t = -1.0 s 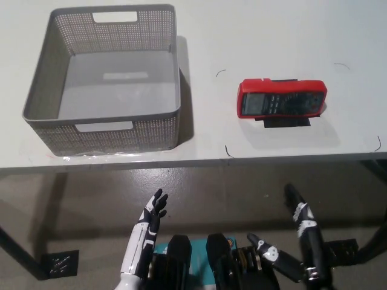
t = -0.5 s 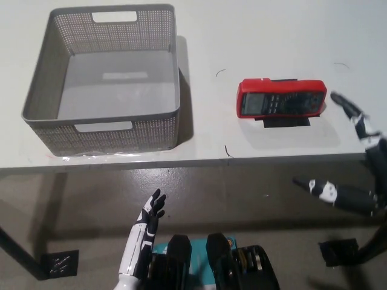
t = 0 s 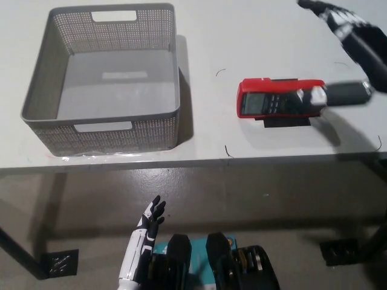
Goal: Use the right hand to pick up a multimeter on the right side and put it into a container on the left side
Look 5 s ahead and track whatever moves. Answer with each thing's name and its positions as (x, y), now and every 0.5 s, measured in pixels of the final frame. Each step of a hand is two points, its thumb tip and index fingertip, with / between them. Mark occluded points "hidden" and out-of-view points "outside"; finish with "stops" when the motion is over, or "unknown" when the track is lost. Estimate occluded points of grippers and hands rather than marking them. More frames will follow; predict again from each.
red multimeter: (282, 98) (282, 98) (282, 98) (282, 98) (282, 98) (284, 93) (293, 85) (310, 83) (283, 77) (235, 47) (188, 9)
left robot hand: (154, 222)/(159, 196) (154, 226)/(158, 200) (155, 228)/(161, 202) (157, 230)/(163, 203) (158, 230)/(164, 203) (159, 228)/(166, 201) (159, 226)/(166, 199) (160, 229)/(165, 202) (159, 232)/(165, 206) (161, 236)/(165, 211) (167, 242)/(171, 217)
right robot hand: (280, 102)/(298, 2) (257, 71)/(258, 9) (265, 77)/(266, 26) (272, 98)/(276, 51) (272, 119)/(281, 78) (274, 110)/(286, 76) (283, 92)/(299, 69) (301, 81)/(319, 75) (283, 69)/(292, 70) (240, 36)/(244, 39) outside

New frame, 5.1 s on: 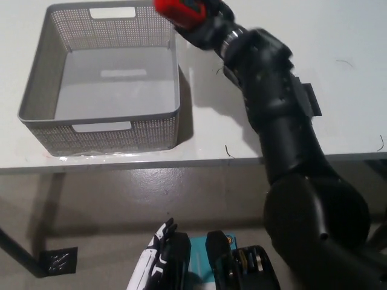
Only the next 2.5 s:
red multimeter: (179, 1) (92, 22) (128, 59) (123, 111) stops
left robot hand: (169, 243)/(172, 218) (175, 250)/(178, 224) (182, 250)/(186, 223) (190, 254)/(193, 224) (192, 255)/(196, 224) (190, 258)/(194, 229)
right robot hand: outside (85, 4)/(109, 0) (120, 47)/(128, 27) (97, 32)/(127, 0) (120, 5)/(162, 0) (183, 65)/(216, 37)

